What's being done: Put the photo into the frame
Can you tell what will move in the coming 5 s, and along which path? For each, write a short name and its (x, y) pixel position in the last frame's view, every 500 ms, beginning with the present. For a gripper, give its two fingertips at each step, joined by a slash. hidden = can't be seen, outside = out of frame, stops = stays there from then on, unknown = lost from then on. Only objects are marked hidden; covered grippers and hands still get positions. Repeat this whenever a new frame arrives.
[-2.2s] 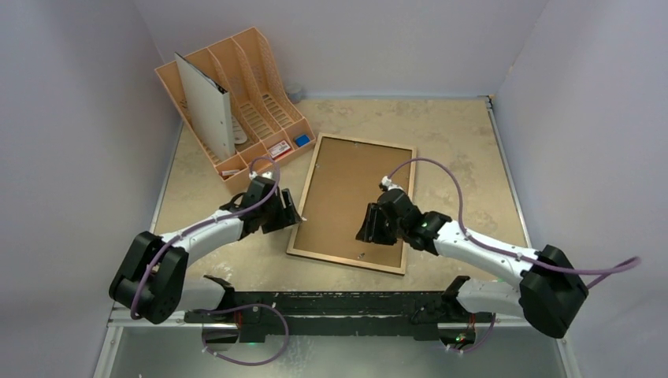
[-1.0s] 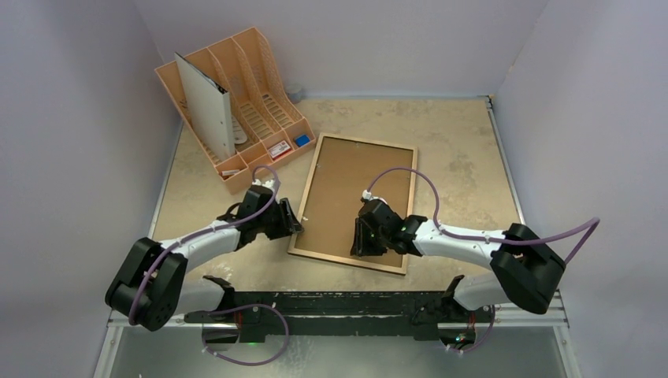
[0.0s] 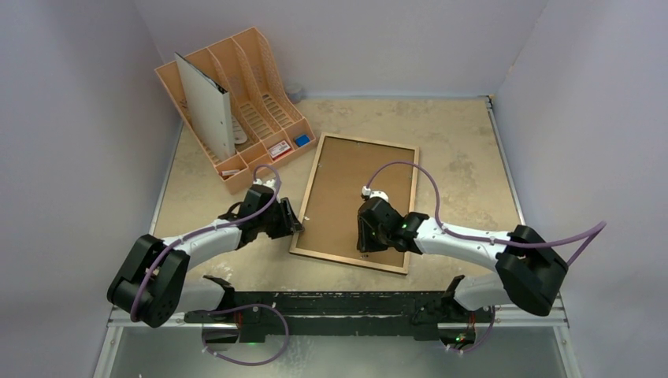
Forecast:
picture frame with landscape photo: (356, 199) (356, 199) (356, 199) (356, 199) (356, 199) (356, 199) (356, 199) (362, 199) (368, 199) stops
robot's left gripper: (294, 231)/(303, 228) (294, 230)/(303, 227) (294, 230)/(303, 227) (295, 230)/(304, 227) (295, 230)/(304, 227) (295, 230)/(304, 227) (295, 230)/(304, 227) (305, 236)/(314, 233) (298, 233)/(313, 229) (279, 227)/(296, 222) (280, 233)/(297, 227)
robot's right gripper: (359, 246)/(365, 246) (360, 254)/(365, 253) (357, 256)/(363, 255) (356, 257)/(363, 256) (357, 258)/(366, 257) (354, 261)/(362, 260) (352, 256)/(367, 254) (359, 215)/(377, 218) (347, 184)/(363, 187) (312, 197)/(328, 196) (315, 202)/(327, 200)

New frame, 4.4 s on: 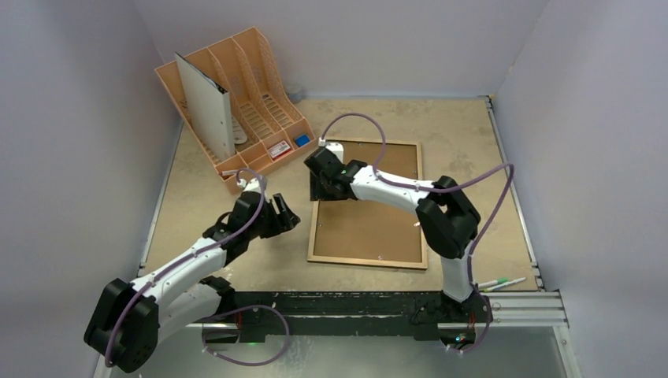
picture frame with landscape photo: (369, 199) (370, 199) (371, 199) (372, 196) (369, 190) (368, 190) (368, 189) (365, 178) (360, 168) (358, 162) (356, 156)
robot's left gripper: (281, 224)/(298, 219) (278, 233)/(296, 228) (283, 233)/(300, 227) (303, 236)/(317, 231) (311, 229)/(321, 224) (315, 230)/(322, 227) (317, 229)/(322, 226) (312, 196)/(318, 194) (304, 176)/(311, 177) (306, 154)/(313, 156) (308, 142)/(315, 146)
robot's right gripper: (317, 195)/(333, 194) (315, 201)/(329, 200) (320, 202)/(321, 202) (321, 196)/(322, 196) (318, 189)/(319, 189) (316, 190)/(317, 190) (317, 182)/(326, 183) (337, 146)/(356, 150) (338, 124)/(365, 133) (321, 105)/(349, 114) (327, 112)/(353, 120)

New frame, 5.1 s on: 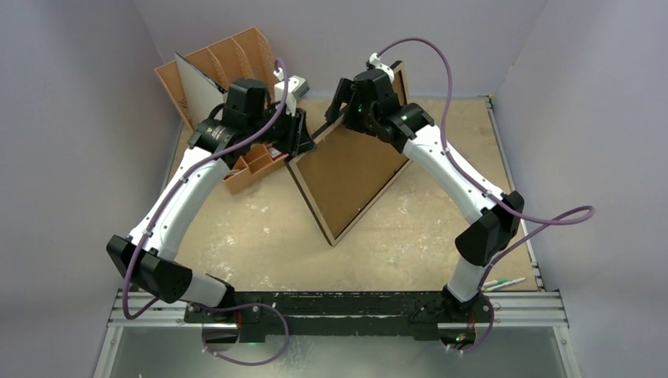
picture frame with landscape photo: (357, 155) (364, 162) (376, 169) (392, 176) (402, 182) (383, 181) (367, 184) (355, 194) (353, 203) stops
robot's left gripper: (310, 142)/(316, 146) (324, 149)/(330, 155) (335, 148)/(339, 159) (336, 156)/(343, 161) (333, 164)/(343, 167) (322, 161)/(335, 159) (294, 155)/(312, 150) (288, 165)/(306, 160) (286, 188)/(304, 184) (281, 199)/(304, 193) (296, 205)/(315, 199)
robot's right gripper: (328, 113)/(355, 122) (343, 122)/(364, 131) (360, 134)/(374, 141) (383, 153)/(401, 162) (401, 170)/(418, 179) (397, 174)/(406, 178) (383, 197)/(389, 199) (385, 208)/(391, 212) (386, 217)/(405, 228) (396, 207)/(416, 220) (389, 206)/(407, 218)

